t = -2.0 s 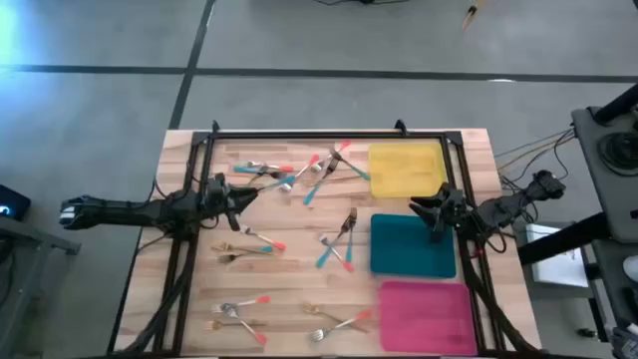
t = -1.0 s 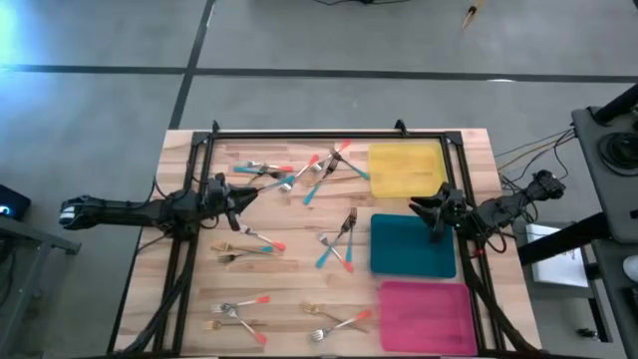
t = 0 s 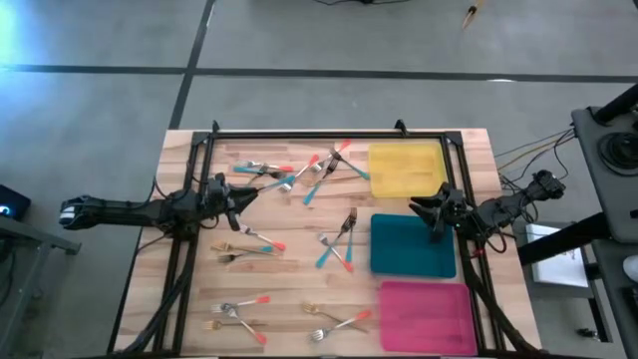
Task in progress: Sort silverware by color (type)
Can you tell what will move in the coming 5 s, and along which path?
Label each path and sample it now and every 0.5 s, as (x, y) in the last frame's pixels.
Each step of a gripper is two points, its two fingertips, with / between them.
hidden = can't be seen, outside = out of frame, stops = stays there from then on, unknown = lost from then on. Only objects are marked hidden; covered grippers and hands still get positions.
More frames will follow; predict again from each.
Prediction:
robot's left gripper: (257, 190)/(258, 194) (257, 190)/(258, 194) (257, 190)/(258, 194) (257, 190)/(258, 194) (257, 190)/(258, 194) (256, 187)/(257, 191) (254, 182)/(255, 185) (258, 184)/(259, 187) (268, 204)/(269, 206) (239, 224)/(240, 228) (252, 233)/(253, 238)
robot's right gripper: (406, 207)/(408, 202) (406, 207)/(408, 202) (407, 206)/(409, 200) (414, 189)/(417, 185) (415, 188)/(417, 185) (415, 187)/(418, 184) (416, 185)/(419, 183) (419, 177)/(421, 173) (401, 193)/(405, 189) (386, 212)/(391, 208) (397, 213)/(402, 209)

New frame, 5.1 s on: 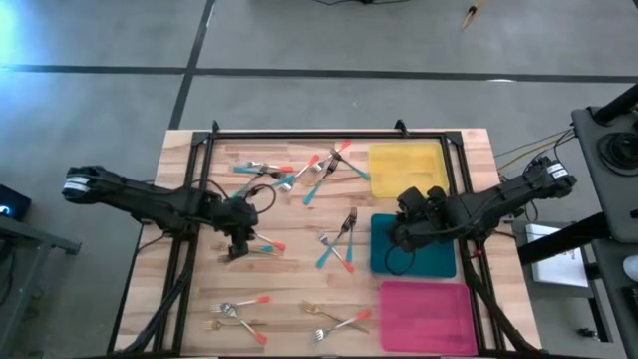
silver fork with coral handle: (336, 252) (336, 252) (336, 252) (336, 252) (336, 252) (336, 252) (336, 252) (352, 226) (371, 192) (385, 173) (392, 175)
robot's left gripper: (254, 234)/(255, 239) (263, 235)/(264, 240) (252, 233)/(252, 238) (250, 232)/(250, 236) (249, 231)/(249, 236) (248, 230)/(248, 235) (248, 230)/(248, 235) (248, 230)/(248, 235) (247, 230)/(247, 235) (256, 225)/(256, 230) (274, 214)/(275, 218)
robot's right gripper: (397, 213)/(403, 208) (379, 220)/(385, 213) (350, 222)/(359, 219) (332, 243)/(341, 239) (330, 251)/(338, 246) (333, 256)/(340, 251) (338, 254)/(340, 253) (320, 249)/(320, 248) (360, 187)/(360, 187) (399, 168)/(399, 168) (409, 169)/(410, 168)

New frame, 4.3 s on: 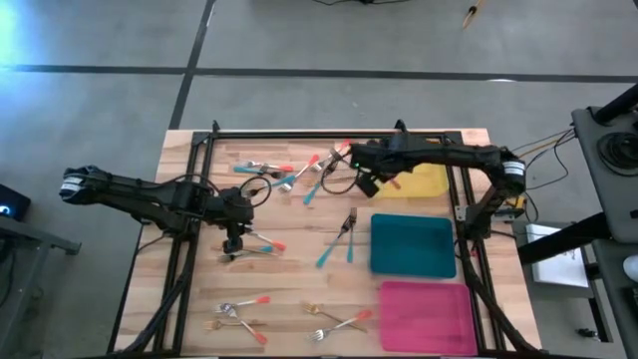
silver fork with coral handle: (383, 173) (389, 174) (396, 176) (401, 179) stops
robot's left gripper: (252, 225)/(252, 230) (269, 221)/(269, 226) (275, 216)/(276, 220) (267, 217)/(269, 221) (266, 217)/(268, 222) (266, 214)/(268, 218) (266, 201)/(269, 205) (273, 200)/(276, 204) stops
robot's right gripper: (384, 169)/(384, 169) (410, 169)/(410, 169) (399, 171)/(400, 170) (400, 179)/(401, 178) (397, 188)/(397, 188) (396, 178)/(397, 177) (382, 157)/(383, 157) (371, 150)/(372, 149) (363, 156)/(363, 155) (349, 159)/(355, 150) (347, 168)/(351, 159)

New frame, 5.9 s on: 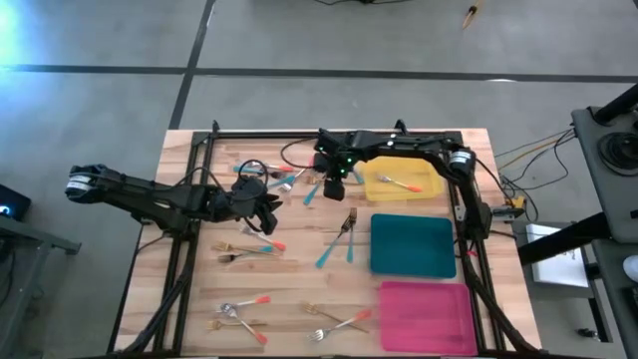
gold fork: (332, 182) (332, 182) (332, 182) (334, 181) (336, 179) (365, 203) (391, 224) (405, 240) (406, 246) stops
robot's left gripper: (279, 198)/(282, 201) (280, 198)/(283, 201) (280, 198)/(283, 201) (280, 198)/(283, 201) (280, 201)/(283, 205) (278, 204)/(280, 208) (278, 208)/(280, 213) (278, 215)/(281, 218) (281, 218)/(283, 220) (282, 225)/(284, 229) (270, 224)/(272, 228)
robot's right gripper: (325, 187)/(327, 176) (328, 185)/(330, 174) (331, 183)/(331, 179) (332, 178)/(332, 178) (340, 186)/(340, 185) (379, 210)/(379, 210) (385, 221)/(386, 221) (403, 239)/(404, 238) (400, 242)/(404, 234) (366, 228)/(364, 220) (347, 235)/(343, 230)

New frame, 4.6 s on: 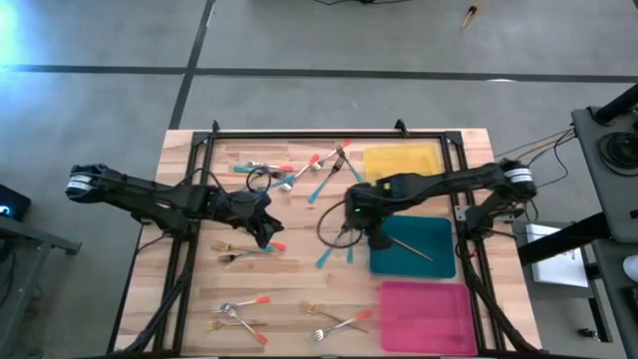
dark fork with teal handle: (335, 241) (335, 241) (333, 240) (326, 234) (327, 225) (363, 273) (397, 301) (413, 305) hidden hidden hidden
robot's left gripper: (281, 225)/(283, 228) (266, 224)/(267, 227) (258, 217)/(259, 221) (255, 213)/(257, 216) (255, 211)/(257, 214) (264, 210)/(266, 213) (269, 225)/(270, 228) (260, 248)/(260, 251) (240, 267)/(241, 271) (238, 252)/(238, 257) (238, 247)/(237, 252)
robot's right gripper: (359, 230)/(356, 221) (345, 236)/(341, 231) (340, 239)/(337, 236) (338, 237)/(338, 236) (330, 218)/(330, 217) (381, 272)/(381, 271) (407, 307)/(407, 307) (416, 317)/(417, 310) (411, 329)/(411, 323) (403, 313)/(404, 308) (402, 312)/(404, 307)

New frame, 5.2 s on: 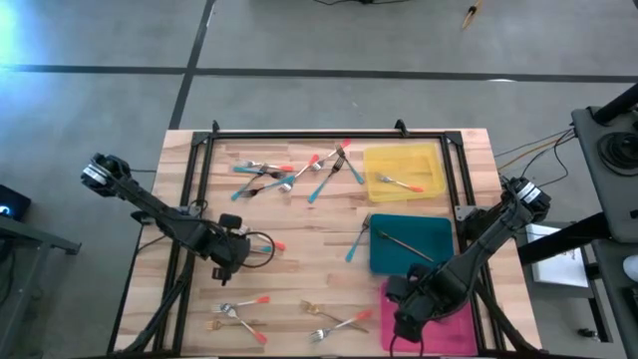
gold fork: (244, 249) (247, 249) (242, 252) (256, 251) (279, 223) (290, 206) (293, 205) (297, 204) (301, 200) (325, 204) (379, 222)
robot's left gripper: (241, 248)/(240, 253) (244, 241)/(244, 246) (246, 251)/(246, 252) (258, 258)/(258, 258) (282, 220)/(282, 220) (288, 203)/(288, 203) (298, 208)/(298, 208) (299, 207)/(299, 207) (299, 208)/(299, 208) (296, 210)/(299, 218) (275, 205)/(279, 216)
robot's right gripper: (402, 312)/(403, 307) (401, 310)/(402, 306) (401, 310)/(402, 306) (391, 305)/(392, 301) (351, 226)/(356, 222) (307, 201)/(315, 194) (301, 184)/(307, 180) (303, 180)/(304, 180) (301, 180)/(302, 180) (317, 184)/(317, 184) (402, 218)/(402, 218)

